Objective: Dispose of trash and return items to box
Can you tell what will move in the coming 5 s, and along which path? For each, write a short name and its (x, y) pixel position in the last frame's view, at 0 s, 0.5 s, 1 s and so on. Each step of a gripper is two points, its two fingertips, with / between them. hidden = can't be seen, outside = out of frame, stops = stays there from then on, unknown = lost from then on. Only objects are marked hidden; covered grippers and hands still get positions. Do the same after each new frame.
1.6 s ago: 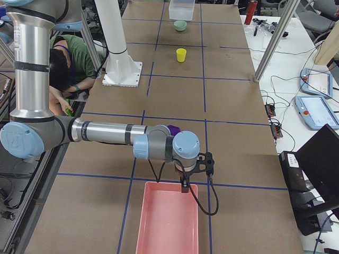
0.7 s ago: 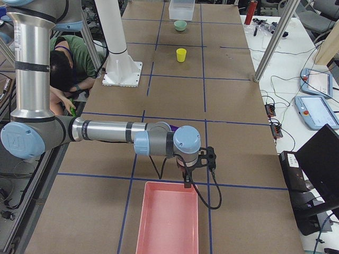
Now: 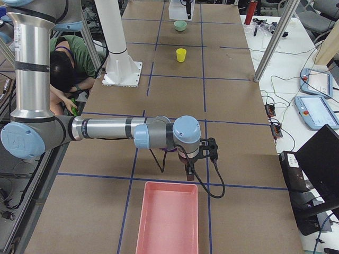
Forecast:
yellow cup: (181, 55) (181, 55) (181, 55) (182, 54) (184, 50) (186, 45) (191, 38) (196, 30) (198, 26) (201, 22) (202, 20)
robot's left gripper: (190, 18)/(190, 21) (183, 38)/(184, 42) (181, 45)/(182, 50) (179, 49)/(180, 55) (179, 54)/(179, 56) (183, 49)/(183, 49) (190, 38)/(190, 38) (198, 27)/(198, 28) (202, 21)/(202, 21) (203, 20)/(203, 21) (203, 17)/(203, 18)
robot's right gripper: (189, 157)/(191, 177) (189, 154)/(191, 174) (189, 153)/(191, 173) (190, 152)/(192, 172) (190, 152)/(192, 171) (191, 144)/(192, 163) (187, 137)/(186, 153) (179, 134)/(176, 148) (175, 134)/(172, 146) (175, 137)/(174, 143) (176, 135)/(176, 135)

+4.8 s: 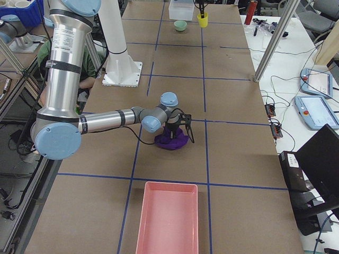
purple cloth: (172, 139) (178, 128) (185, 118) (191, 108) (189, 116) (187, 124) (187, 129) (187, 134) (187, 139) (186, 144) (184, 158)
yellow cup: (202, 20) hidden hidden hidden hidden (183, 3) (182, 6) (181, 10) stops
robot's left gripper: (203, 20)/(203, 20) (204, 9)/(204, 9) outside outside outside (183, 3)/(183, 3) (181, 9)/(181, 10) (180, 11)/(180, 11) (181, 9)/(181, 12) (184, 4)/(183, 8) outside
robot's right gripper: (175, 138)/(175, 139) (179, 125)/(179, 125) (186, 110)/(186, 110) (192, 100)/(192, 100) (190, 97)/(190, 98) (188, 112)/(188, 112) (189, 122)/(189, 122) (189, 123)/(189, 123) (188, 126)/(188, 126) (188, 133)/(188, 133) (187, 146)/(187, 147)

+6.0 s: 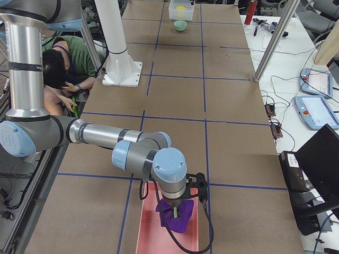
purple cloth: (176, 215) (173, 228) stops
pale green bowl: (180, 25) (180, 25) (180, 25) (180, 25) (180, 25) (177, 25) (179, 22) (184, 14) (189, 7) hidden hidden
robot's left gripper: (193, 4)/(193, 8) (188, 16)/(187, 19) (183, 18)/(182, 22) (181, 21)/(181, 25) (180, 25)/(179, 28) (179, 27)/(179, 27) (177, 24)/(177, 24) (179, 20)/(179, 20) (187, 11)/(187, 11) outside outside
robot's right gripper: (176, 206)/(176, 207) (179, 203)/(179, 218) (187, 172)/(186, 196) (192, 154)/(191, 176) (193, 147)/(194, 168) (193, 140)/(195, 160) (188, 138)/(191, 156) (187, 153)/(190, 171) (181, 162)/(183, 181) (182, 158)/(185, 176) (184, 155)/(186, 174)

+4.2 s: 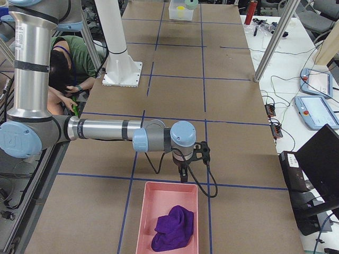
pale green bowl: (191, 3) hidden hidden hidden hidden (181, 5) stops
robot's left gripper: (191, 5)/(191, 5) outside outside outside outside outside outside outside outside outside outside
robot's right gripper: (181, 160)/(183, 179) (183, 156)/(186, 175) stops

